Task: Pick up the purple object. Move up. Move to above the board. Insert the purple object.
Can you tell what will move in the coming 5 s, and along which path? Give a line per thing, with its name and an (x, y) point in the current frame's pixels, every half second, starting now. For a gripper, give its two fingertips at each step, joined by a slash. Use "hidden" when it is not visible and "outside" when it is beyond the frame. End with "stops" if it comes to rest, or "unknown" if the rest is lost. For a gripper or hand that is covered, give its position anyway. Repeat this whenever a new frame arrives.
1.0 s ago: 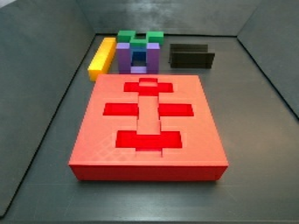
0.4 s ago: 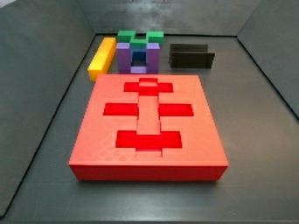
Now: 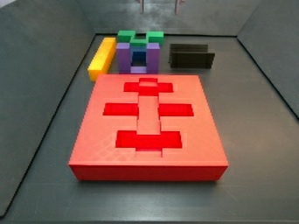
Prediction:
purple U-shaped block: (138, 61) (138, 61) (138, 61) (138, 61) (138, 61) (139, 61) (140, 61) (141, 61) (140, 62) (142, 45) hidden
gripper: (175, 12)/(143, 12) (181, 30)/(145, 29) (178, 39)/(143, 39) (176, 43)/(141, 42) (174, 55)/(141, 53) (166, 60)/(146, 59) (163, 61)/(148, 60) (163, 62)/(148, 61) (163, 63)/(148, 62) (165, 44)/(148, 43) outside

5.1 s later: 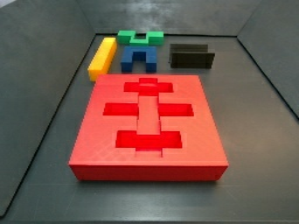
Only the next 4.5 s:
purple U-shaped block: hidden hidden hidden (146, 9) (150, 47) (153, 84) (154, 109) (151, 116) (148, 123) (147, 127)
gripper: outside outside outside outside (204, 44)/(173, 45) (203, 78)/(173, 79) (193, 117)/(163, 117) (195, 111)/(167, 112) (186, 116)/(159, 116) (183, 125)/(157, 125)

